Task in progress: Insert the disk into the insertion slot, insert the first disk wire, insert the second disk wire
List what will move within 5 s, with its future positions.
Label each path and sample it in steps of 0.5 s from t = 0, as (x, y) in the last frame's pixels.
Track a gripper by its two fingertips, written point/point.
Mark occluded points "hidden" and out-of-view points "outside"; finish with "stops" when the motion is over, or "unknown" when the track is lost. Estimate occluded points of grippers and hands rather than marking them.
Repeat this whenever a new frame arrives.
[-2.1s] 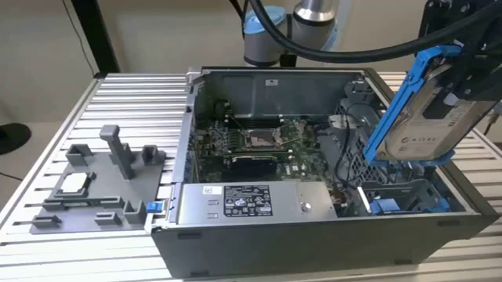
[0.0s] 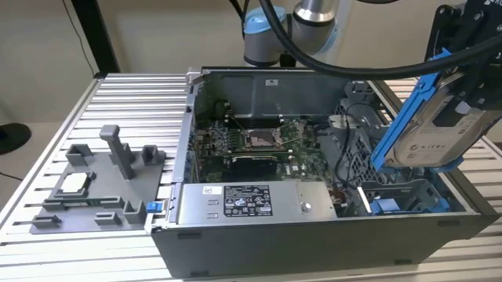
hard drive in blue caddy: (442, 115) (443, 118) (444, 121) (445, 124) (443, 129) (439, 136) (437, 139) (436, 141) (436, 141) (437, 143) (435, 146)
gripper: (432, 116)/(432, 116) (438, 121)/(438, 121) (440, 125)/(440, 125) (439, 126)/(439, 126) (435, 131)/(435, 131) (432, 137)/(432, 137) (430, 141)/(430, 141) stops

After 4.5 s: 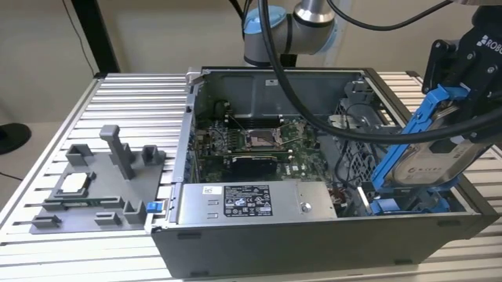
hard drive in blue caddy: (437, 143) (435, 146) (434, 149) (431, 153) (429, 156) (426, 158) (423, 161) (421, 164) (418, 167) (414, 171) (407, 181)
gripper: (431, 142)/(431, 142) (429, 145)/(429, 145) (428, 147)/(428, 147) (424, 151)/(424, 151) (420, 153)/(420, 153) (418, 155)/(418, 155) (416, 155)/(416, 155) (414, 158)/(414, 158) (411, 162)/(411, 162) (407, 166)/(407, 166) (407, 166)/(407, 166)

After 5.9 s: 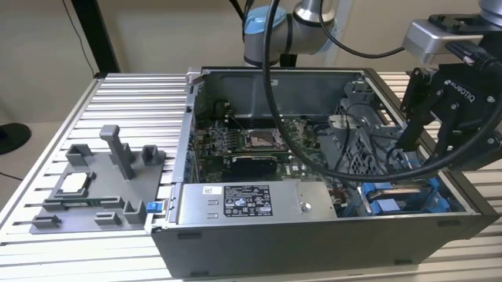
gripper: (411, 161)/(411, 161) (413, 159)/(413, 159) (402, 128)/(439, 176) (399, 123)/(434, 168) (400, 123)/(436, 167) (400, 123)/(437, 167) (399, 122)/(436, 164) (397, 122)/(435, 164) (410, 148)/(410, 148) stops

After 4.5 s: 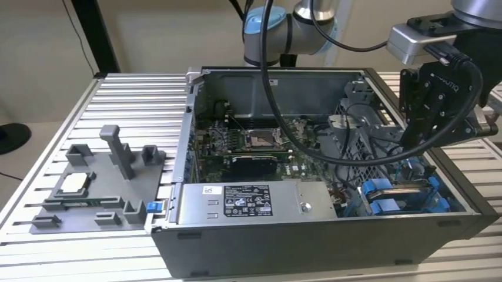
gripper: (409, 149)/(409, 149) (409, 149)/(409, 149) (409, 149)/(409, 149) (410, 149)/(410, 149) (415, 151)/(415, 151) (419, 156)/(419, 156) (422, 161)/(422, 161) (427, 164)/(427, 164) stops

